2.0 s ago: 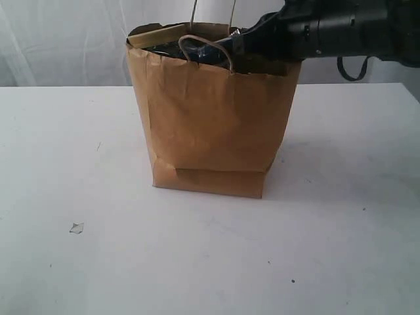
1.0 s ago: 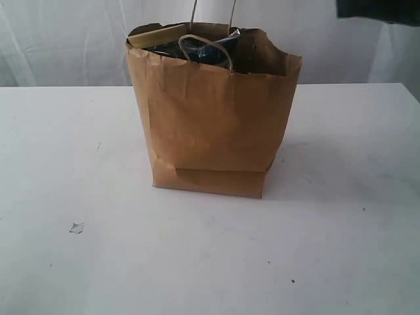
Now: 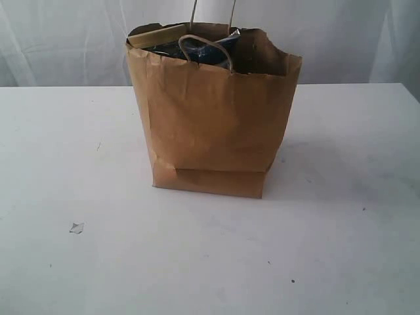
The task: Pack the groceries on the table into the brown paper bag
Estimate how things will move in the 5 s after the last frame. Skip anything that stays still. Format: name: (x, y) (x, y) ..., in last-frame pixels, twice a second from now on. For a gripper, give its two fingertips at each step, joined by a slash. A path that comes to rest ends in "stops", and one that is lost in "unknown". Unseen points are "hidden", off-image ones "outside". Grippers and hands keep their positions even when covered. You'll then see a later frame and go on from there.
robot's left gripper: outside outside outside outside outside (41, 299)/(42, 302) (34, 240)/(56, 305) (17, 249)/(30, 311) (48, 235)/(59, 268) (39, 285)/outside (45, 252)/(55, 291)

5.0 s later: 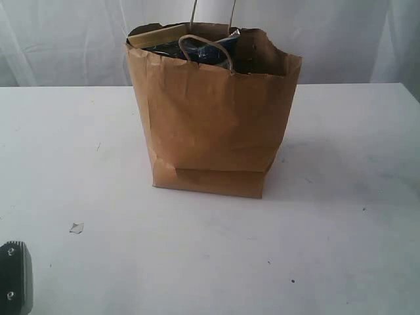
robot's left gripper: (45, 252)/(55, 291) (47, 263)/(51, 280) (60, 209)/(64, 214) (37, 21)/(43, 19) outside outside outside outside outside outside outside

